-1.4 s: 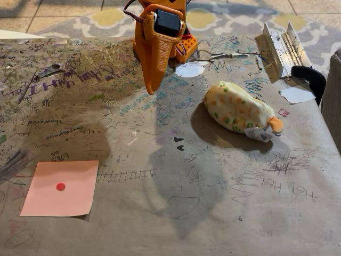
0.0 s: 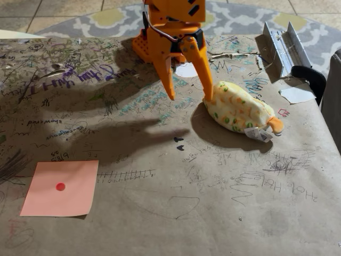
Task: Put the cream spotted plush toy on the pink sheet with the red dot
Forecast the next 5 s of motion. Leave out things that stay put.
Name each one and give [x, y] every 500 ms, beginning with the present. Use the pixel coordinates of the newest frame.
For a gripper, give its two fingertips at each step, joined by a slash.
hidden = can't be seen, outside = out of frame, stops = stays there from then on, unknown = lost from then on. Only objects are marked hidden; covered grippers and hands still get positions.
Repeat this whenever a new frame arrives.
cream spotted plush toy: [240, 109] [240, 109] [228, 107] [198, 99] hidden hidden hidden [73, 139] stops
orange robot gripper: [173, 100]/[209, 101] [215, 108]/[261, 105] [206, 101]/[238, 101] [183, 87]/[202, 90] outside outside outside [72, 15]/[90, 9] [97, 45]/[106, 42] [125, 85]/[123, 88] [133, 86]/[132, 89]

